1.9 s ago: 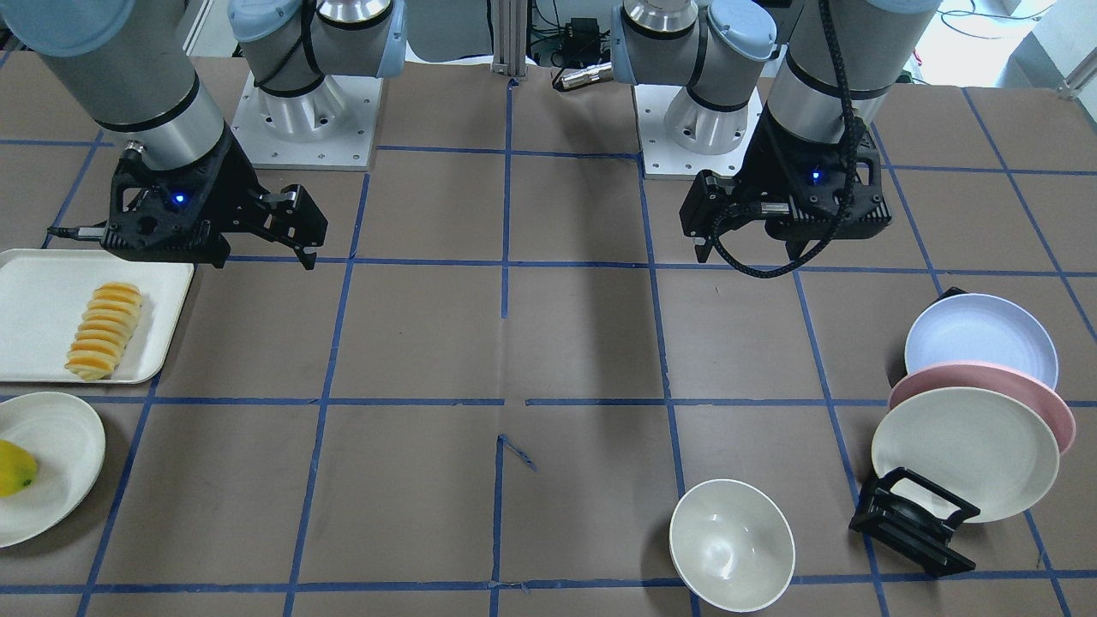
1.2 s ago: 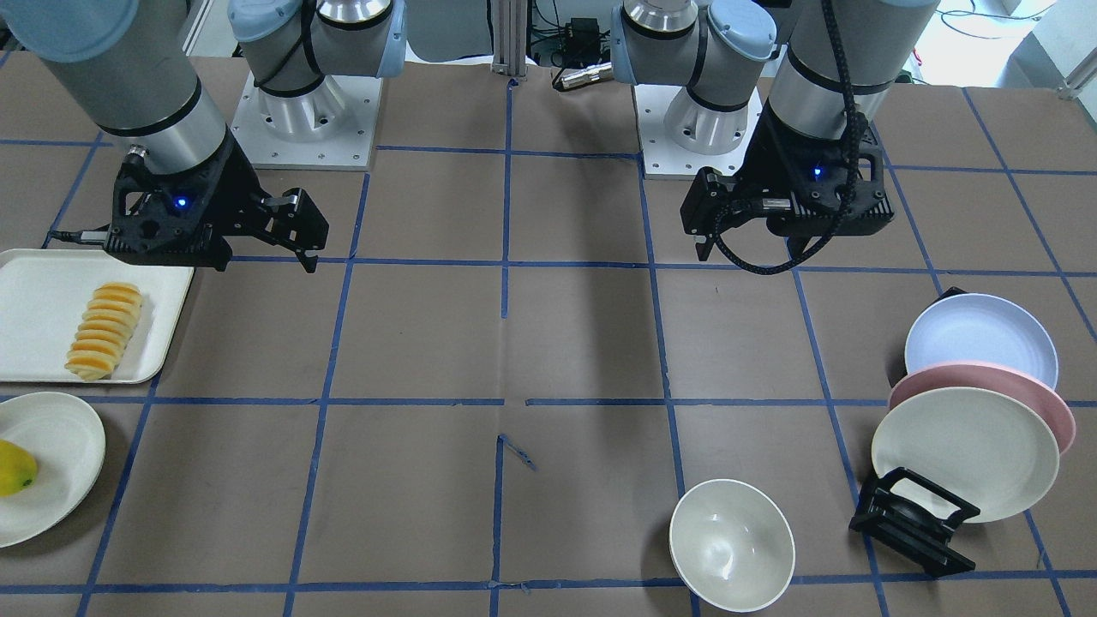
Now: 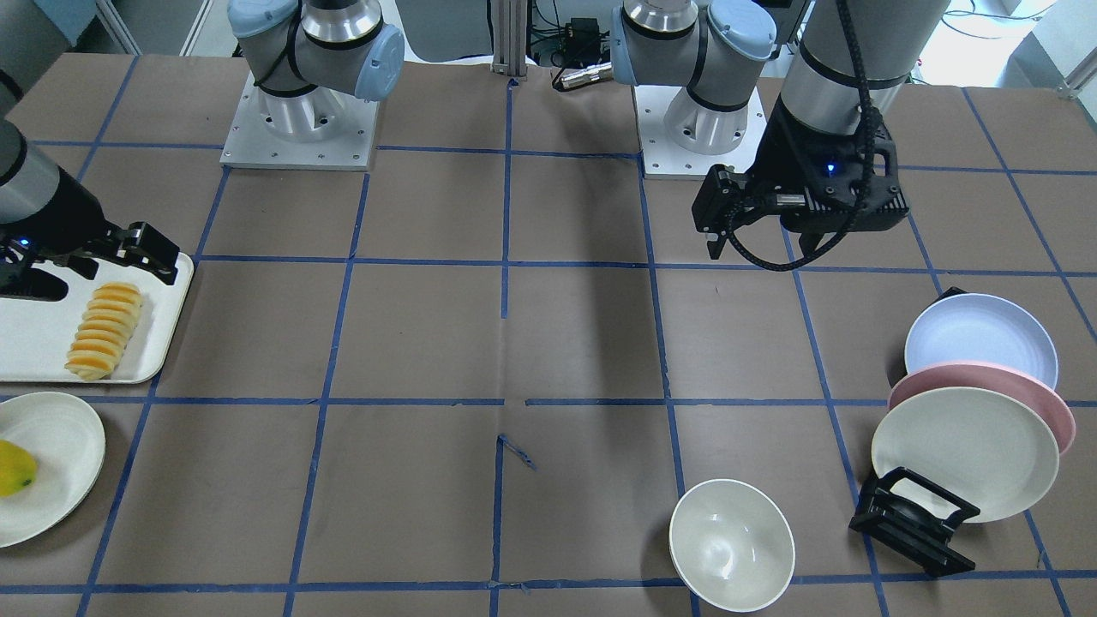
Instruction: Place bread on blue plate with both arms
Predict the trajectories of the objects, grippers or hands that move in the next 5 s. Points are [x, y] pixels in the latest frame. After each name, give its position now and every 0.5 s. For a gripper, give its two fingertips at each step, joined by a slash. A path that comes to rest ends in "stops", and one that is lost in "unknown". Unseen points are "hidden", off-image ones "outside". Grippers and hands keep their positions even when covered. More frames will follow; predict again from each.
ridged bread loaf: [103, 329] [103, 329] [103, 329] [95, 329] [86, 328] [76, 328] [69, 322] [62, 315] [57, 310] stops
blue plate: [980, 346] [980, 346] [980, 346] [980, 346] [980, 346] [980, 346] [983, 346] [985, 345] [994, 333] [1021, 290] [980, 263]
robot's left gripper: [799, 251]/[716, 253] [908, 244]/[828, 260] [1040, 233]/[978, 263] [1081, 240]/[1042, 278] [1057, 278]/[1028, 317] [1040, 278]/[1017, 316] [1028, 295]/[1014, 318] [1020, 304]/[1015, 312] [1029, 302]/[1029, 302] [1066, 261]/[1066, 261] [1071, 180]/[1071, 180]
robot's right gripper: [180, 277]/[106, 271] [129, 296]/[57, 298] [124, 307]/[59, 314] [142, 318]/[80, 325] [131, 329]/[84, 334] [96, 332]/[80, 333] [71, 318]/[60, 319] [60, 310]/[51, 311] [69, 308]/[59, 309] stops

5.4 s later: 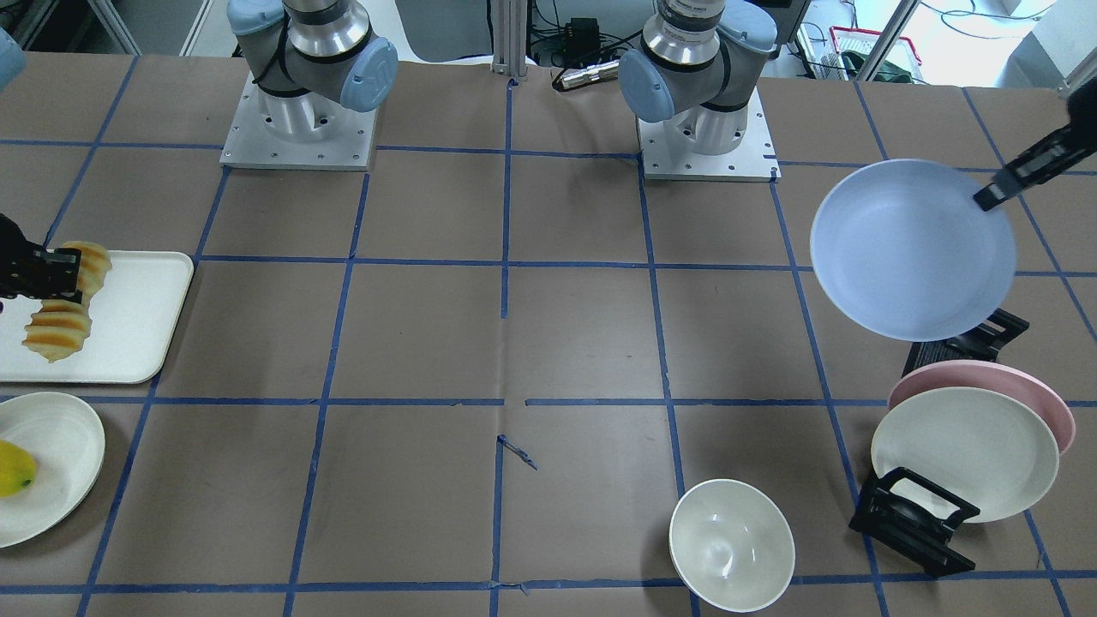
ridged bread loaf: [67, 302] [73, 301] [84, 301] [161, 310] [238, 320] [323, 332] [415, 347] [482, 357] stops
blue plate: [912, 250] [727, 305] [552, 358] [529, 373] [507, 389] [497, 396] stops
robot's left gripper: [988, 200]/[988, 200] [789, 265]/[789, 265] [636, 351]/[636, 351] [577, 381]/[577, 381] [571, 396]/[562, 394] [607, 386]/[559, 375] [674, 306]/[603, 295] [728, 258]/[649, 250] [735, 248]/[655, 244] [741, 253]/[660, 251] [741, 255]/[660, 253]
robot's right gripper: [78, 301]/[68, 301] [79, 299]/[70, 300] [89, 300]/[80, 301] [149, 312]/[140, 312] [241, 317]/[232, 318] [349, 329]/[340, 330] [442, 348]/[435, 348] [485, 355]/[477, 355] [508, 360]/[456, 359] [456, 374]/[382, 373] [363, 346]/[277, 347]

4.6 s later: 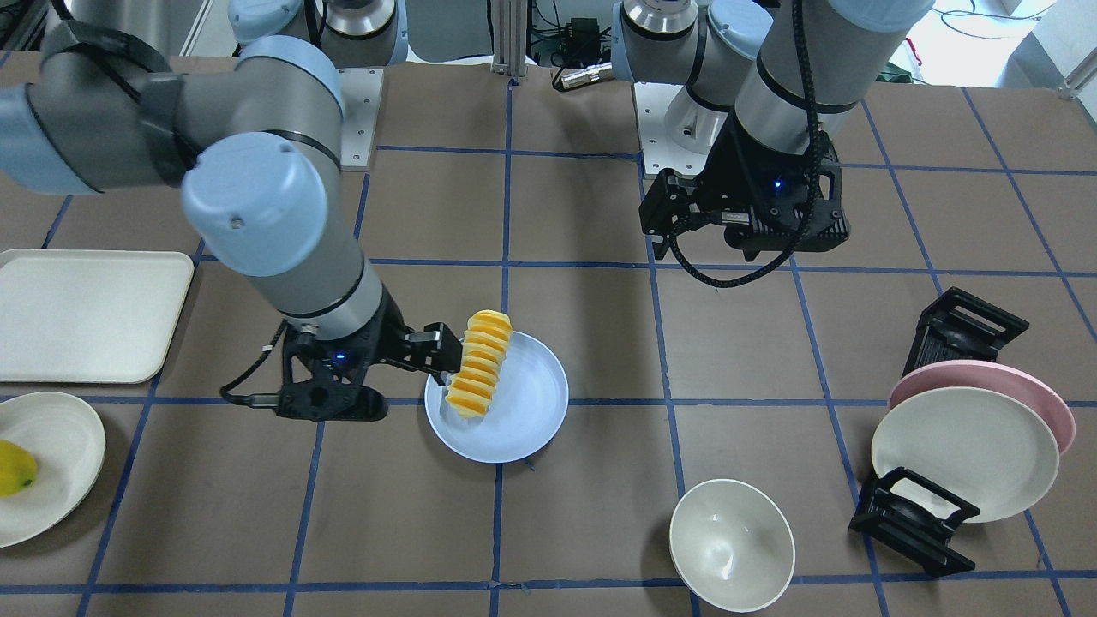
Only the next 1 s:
robot's right gripper: [441, 375]/[365, 374] [357, 335]/[269, 335] [316, 254]/[226, 257]

